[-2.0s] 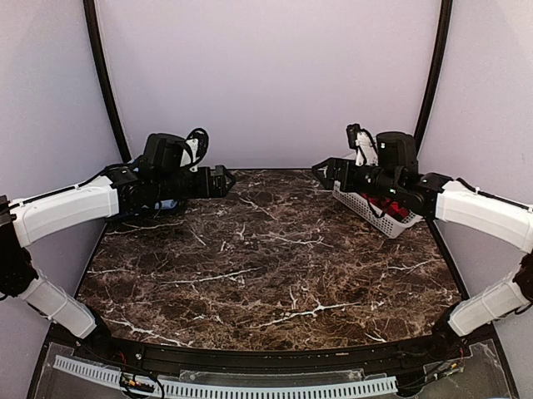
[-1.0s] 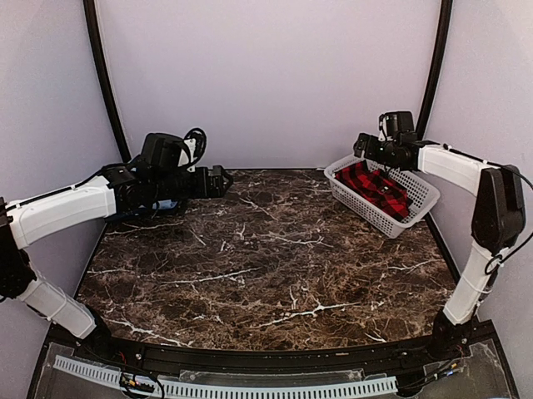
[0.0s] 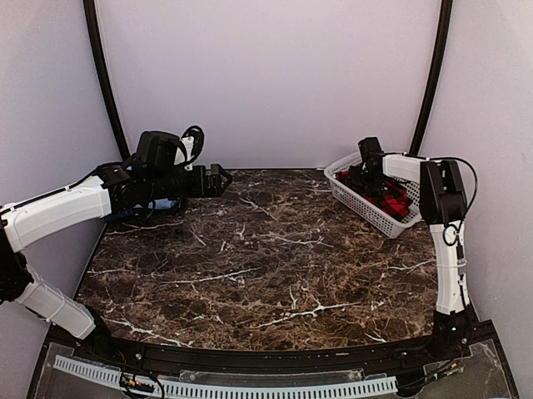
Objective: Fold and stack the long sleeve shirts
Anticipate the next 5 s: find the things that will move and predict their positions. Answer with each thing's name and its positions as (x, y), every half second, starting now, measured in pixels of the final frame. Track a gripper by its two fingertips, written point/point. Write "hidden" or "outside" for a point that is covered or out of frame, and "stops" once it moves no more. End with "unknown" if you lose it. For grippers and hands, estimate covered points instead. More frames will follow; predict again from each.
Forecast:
red and black plaid shirt: (375, 193) (375, 193) (373, 185) (370, 155) (325, 140) (271, 197) (261, 251) (262, 253) (262, 254) (260, 254) (255, 251)
robot's left gripper: (201, 181)/(231, 179) (201, 181)/(231, 179) (201, 179)/(231, 177) (202, 180)/(232, 178) (195, 177)/(226, 174) (190, 172)/(221, 167) (206, 196)/(235, 194) (226, 233)/(252, 234) (252, 254)/(279, 260) (250, 240)/(275, 246) (247, 224)/(273, 229)
robot's right gripper: (350, 183)/(372, 190) (363, 187)/(364, 187) (369, 154)/(369, 155) (360, 96)/(360, 96) (301, 47)/(301, 47) (279, 101)/(280, 101) (272, 223)/(290, 215) (318, 248)/(341, 242) (318, 276)/(333, 275) (297, 232)/(298, 232) (270, 198)/(270, 198)

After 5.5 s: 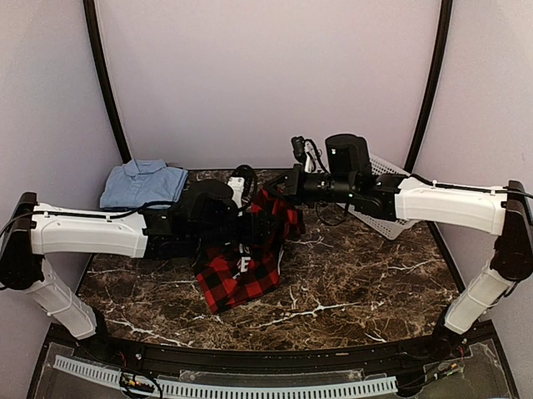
red and black plaid shirt: (249, 248) (249, 248) (249, 248) (247, 248) (240, 246) (236, 238) (236, 237) (235, 236) (245, 215) (281, 154) (258, 212)
robot's left gripper: (253, 217)/(278, 220) (265, 226)/(288, 229) (278, 219)/(297, 220) (275, 216)/(275, 216) (223, 177)/(223, 177) (210, 164)/(210, 164) (210, 160)/(210, 160) (209, 160)/(209, 160) (205, 134)/(205, 134) (190, 65)/(190, 65) (172, 118)/(172, 118)
robot's right gripper: (263, 187)/(264, 187) (263, 180)/(263, 181) (267, 182)/(267, 182) (269, 184)/(271, 185) (276, 179)/(302, 182) (305, 237)/(332, 230) (283, 241)/(307, 236) (274, 225)/(278, 225) (297, 171)/(297, 171) (353, 64)/(354, 65) (282, 114)/(283, 114)

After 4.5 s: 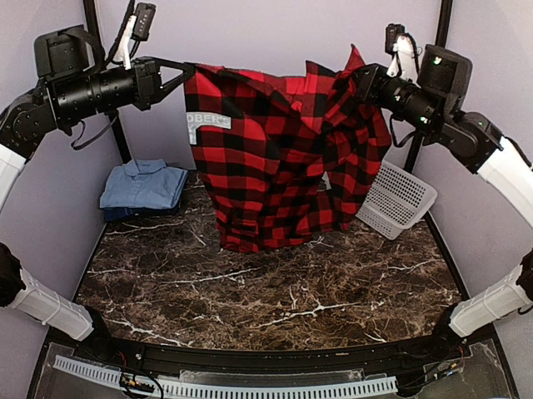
red and black plaid shirt: (282, 151) (260, 209) (254, 238) (253, 244) (254, 247) (254, 247) (258, 244) stops
robot's left gripper: (192, 69)/(192, 69) (170, 104)/(170, 104) (187, 200)/(187, 200) (177, 193)/(177, 193) (171, 196)/(187, 192) (181, 195)/(202, 191) (202, 226)/(223, 223) (212, 242)/(231, 240) (192, 262)/(210, 258) (187, 291)/(203, 287) (197, 298)/(206, 294)
robot's right gripper: (350, 71)/(350, 72) (287, 101)/(288, 101) (281, 190)/(282, 190) (280, 172)/(300, 172) (292, 216)/(305, 215) (307, 239)/(318, 239) (322, 219)/(334, 218) (293, 229)/(309, 226) (281, 259)/(300, 255) (268, 274)/(287, 270) (262, 284)/(275, 282)

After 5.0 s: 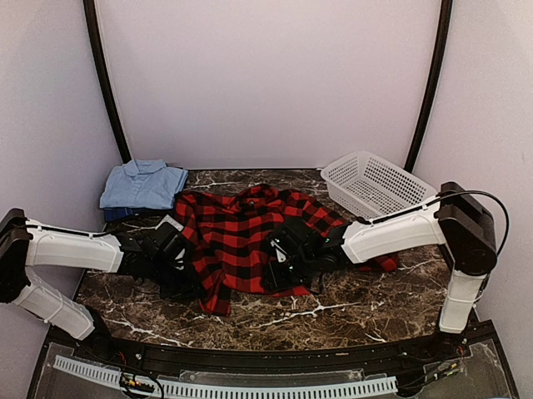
red and black plaid shirt: (259, 244) (259, 239) (260, 236) (262, 236) (262, 237) (262, 237) (262, 237) (261, 243) (259, 258) (260, 270) (260, 273)
robot's left gripper: (197, 298)/(206, 294) (206, 278)/(206, 278) (192, 233)/(192, 233) (184, 231)/(184, 231) (183, 238)/(195, 232) (171, 267)/(187, 261) (181, 267)/(191, 262) (189, 270)/(189, 269) (181, 294)/(181, 294) (167, 325)/(167, 325) (150, 298)/(169, 294)
robot's right gripper: (262, 284)/(275, 282) (275, 269)/(275, 268) (316, 225)/(317, 225) (320, 202)/(321, 202) (314, 224)/(334, 220) (319, 258)/(336, 256) (315, 261)/(328, 260) (325, 266)/(326, 266) (328, 295)/(328, 295) (335, 339)/(338, 338) (323, 267)/(345, 267)

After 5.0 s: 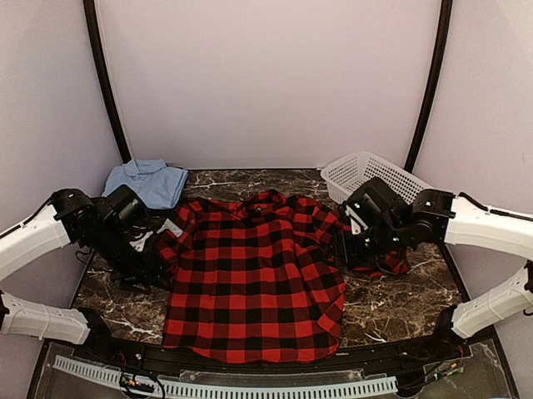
red and black plaid shirt: (260, 273) (260, 273) (262, 273) (265, 273) (271, 273) (272, 273) (272, 273) (272, 273) (266, 263) stops
robot's left gripper: (152, 293)/(171, 289) (199, 264)/(215, 261) (198, 265)/(212, 262) (196, 268)/(210, 264) (194, 272)/(208, 269) (212, 245)/(225, 241) (242, 236)/(255, 232) (260, 205)/(271, 201) (242, 191)/(252, 185) (240, 192)/(252, 186) (239, 178)/(252, 172)
robot's right gripper: (323, 262)/(344, 262) (299, 228)/(308, 230) (309, 240)/(317, 242) (327, 228)/(334, 230) (335, 229)/(345, 231) (321, 218)/(335, 218) (310, 228)/(324, 228) (306, 240)/(319, 240) (305, 243)/(319, 242) (312, 258)/(325, 256) (323, 267)/(339, 264)

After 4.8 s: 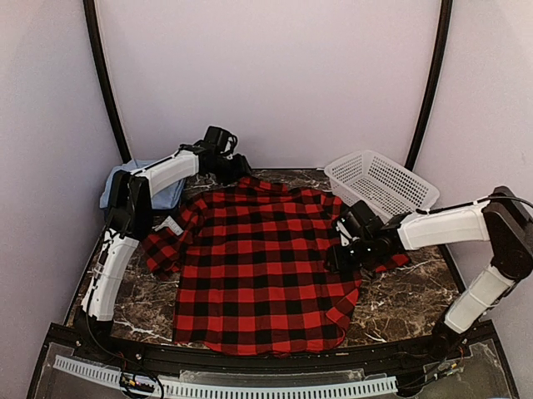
robot's left gripper: (240, 180)/(252, 173) (243, 206)/(256, 200) (246, 220)/(260, 214) (241, 231)/(254, 225) (239, 229)/(253, 223) (234, 216)/(248, 209) (176, 230)/(192, 223) (147, 261)/(162, 253) (145, 269)/(156, 259) (155, 250)/(155, 250) (219, 213)/(222, 212)
robot's right gripper: (324, 265)/(341, 263) (321, 307)/(338, 300) (323, 315)/(340, 310) (349, 315)/(359, 313) (366, 311)/(385, 314) (335, 277)/(354, 279) (304, 260)/(322, 259) (295, 254)/(312, 251) stops

